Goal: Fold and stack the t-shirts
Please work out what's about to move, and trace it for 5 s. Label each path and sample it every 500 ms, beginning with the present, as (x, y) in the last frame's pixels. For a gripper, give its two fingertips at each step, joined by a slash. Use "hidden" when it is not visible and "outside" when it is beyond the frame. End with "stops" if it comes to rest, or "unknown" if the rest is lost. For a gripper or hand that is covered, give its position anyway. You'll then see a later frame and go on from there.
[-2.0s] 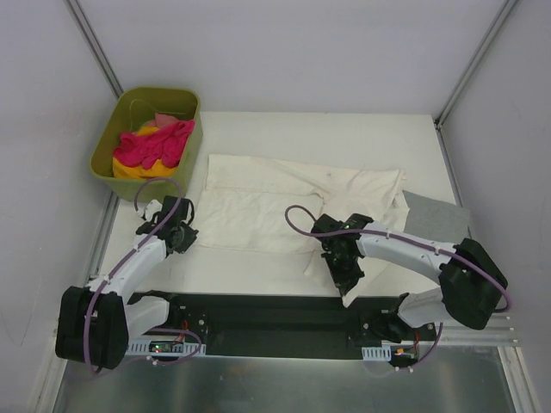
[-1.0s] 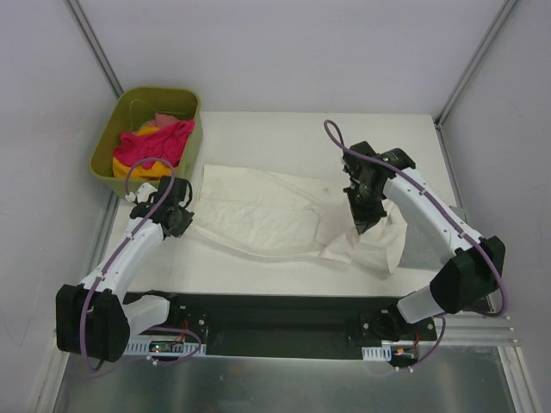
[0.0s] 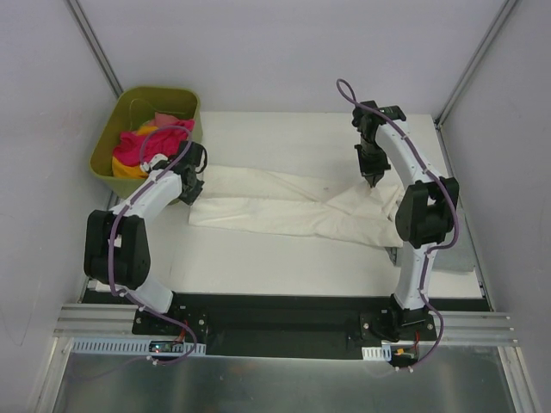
cream t-shirt: (299, 206) (299, 206) (299, 206) (299, 206) (298, 204) (298, 201) (298, 200) (298, 200) (298, 201) (292, 198) (283, 197)
robot's left gripper: (191, 198)/(192, 197) (197, 190)/(198, 189) (190, 196)/(205, 179) (210, 193)/(233, 175) (204, 220)/(229, 205) (202, 213)/(227, 196) (204, 214)/(230, 199) (206, 213)/(232, 198) (216, 202)/(243, 190) (221, 222)/(247, 211) (245, 260)/(274, 256)
robot's right gripper: (374, 185)/(374, 185) (379, 192)/(379, 192) (363, 187)/(385, 185) (342, 200)/(370, 204) (323, 202)/(347, 212) (305, 171)/(327, 181) (315, 186)/(339, 193) (292, 170)/(314, 178) (310, 184)/(335, 191) (327, 190)/(351, 201) (308, 151)/(327, 163)

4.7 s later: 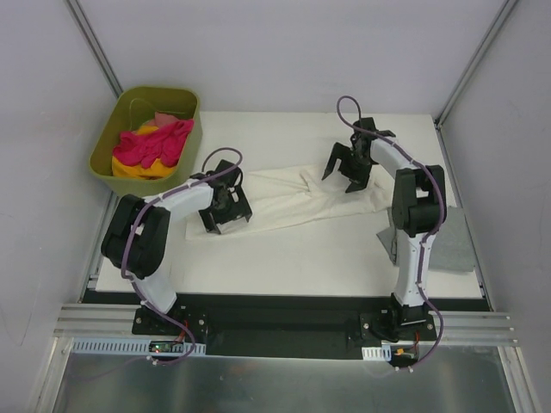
cream t-shirt: (289, 197) (281, 197) (275, 196) (281, 198) (301, 188) (305, 185) (305, 185) (305, 185) (304, 186) (300, 201) (299, 208)
robot's left gripper: (220, 233)/(247, 222) (254, 259)/(283, 258) (226, 233)/(255, 228) (237, 257)/(265, 253) (297, 252)/(324, 254) (249, 241)/(276, 238) (225, 251)/(251, 241) (206, 259)/(230, 242) (203, 259)/(226, 240) stops
robot's right gripper: (324, 179)/(346, 191) (305, 144)/(323, 155) (279, 158)/(304, 160) (279, 191)/(303, 195) (301, 158)/(323, 163) (314, 161)/(339, 156) (292, 261)/(308, 237) (287, 269)/(296, 252) (283, 263)/(289, 251) (280, 273)/(280, 272) (277, 277)/(277, 276)

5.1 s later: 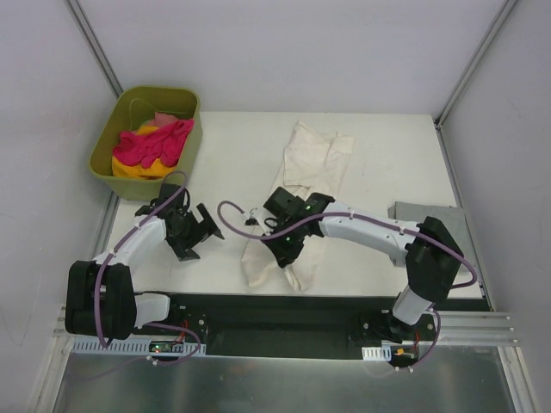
cream t-shirt: (300, 209) (302, 195) (304, 191) stops
robot's left gripper: (199, 255)/(222, 237) (201, 245)/(224, 227) (204, 239)/(227, 221) (208, 235)/(231, 218) (230, 220)/(256, 208) (230, 225)/(256, 214) (210, 241)/(236, 228) (208, 242)/(233, 229) (205, 240)/(231, 227) (202, 238)/(228, 224) (200, 240)/(227, 226)
robot's right gripper: (281, 265)/(282, 264) (297, 217)/(298, 217) (308, 200)/(309, 199) (311, 194)/(314, 192) (320, 187)/(337, 174) (293, 205)/(314, 194) (271, 227)/(292, 217) (269, 179)/(293, 171) (285, 195)/(308, 183) (285, 245)/(301, 227) (288, 245)/(295, 236)

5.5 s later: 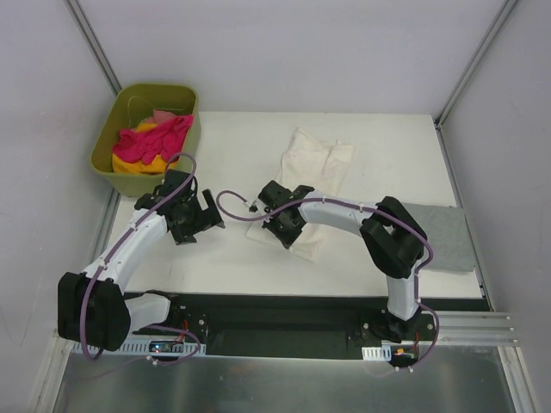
cream t-shirt: (302, 195) (289, 233) (295, 209) (302, 194) (310, 181) (312, 179) (308, 184) (299, 223) (296, 235) stops
robot's left gripper: (196, 239)/(223, 225) (194, 232)/(221, 218) (196, 223)/(223, 208) (202, 214)/(228, 201) (219, 201)/(246, 192) (265, 174)/(290, 167) (285, 198)/(308, 193) (262, 254)/(287, 253) (257, 207)/(282, 204) (271, 199)/(286, 196) (283, 205)/(284, 205)
robot's right gripper: (286, 246)/(286, 246) (272, 256)/(272, 256) (298, 201)/(298, 201) (314, 179)/(314, 179) (319, 151)/(334, 142) (325, 139)/(349, 133) (305, 174)/(325, 181) (289, 230)/(311, 232) (320, 197)/(345, 200) (331, 223)/(350, 230) (334, 228)/(336, 228)

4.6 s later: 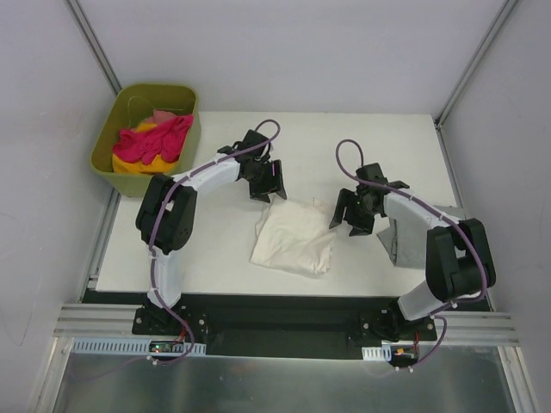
robot's left gripper: (271, 201)/(286, 197) (283, 206)/(283, 206) (269, 200)/(270, 200) (259, 201)/(259, 201) (244, 194)/(268, 191) (250, 186)/(276, 182) (256, 209)/(281, 205) (253, 202)/(279, 197) (223, 183)/(252, 180) (212, 205)/(241, 200) (210, 207)/(239, 202)
robot's right gripper: (330, 226)/(349, 233) (334, 226)/(334, 226) (329, 213)/(329, 213) (322, 203)/(325, 203) (317, 187)/(343, 185) (303, 215)/(321, 215) (296, 241)/(312, 243) (303, 212)/(323, 208) (333, 183)/(363, 182) (306, 216)/(330, 216) (308, 228)/(328, 226)

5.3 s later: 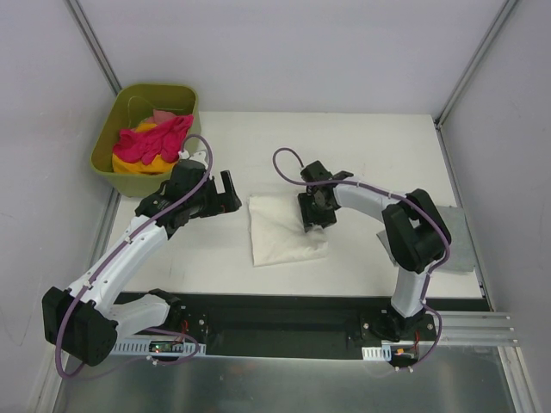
cream t-shirt: (288, 228) (318, 231) (359, 231) (402, 231) (425, 226) (434, 221) (440, 224) (446, 230) (444, 234) (432, 235) (418, 235)
folded gray t-shirt: (431, 236) (431, 236) (431, 236) (433, 236) (442, 237) (446, 237) (447, 236) (446, 236) (444, 236) (432, 236) (416, 236)
robot's right gripper: (306, 230)/(319, 228) (323, 230)/(323, 230) (384, 222)/(385, 221) (426, 215)/(427, 215) (445, 210)/(446, 209) (447, 201)/(448, 201) (459, 211)/(459, 211) (458, 225)/(493, 223) (437, 230)/(468, 239) (403, 240)/(431, 254) (407, 212)/(436, 226)

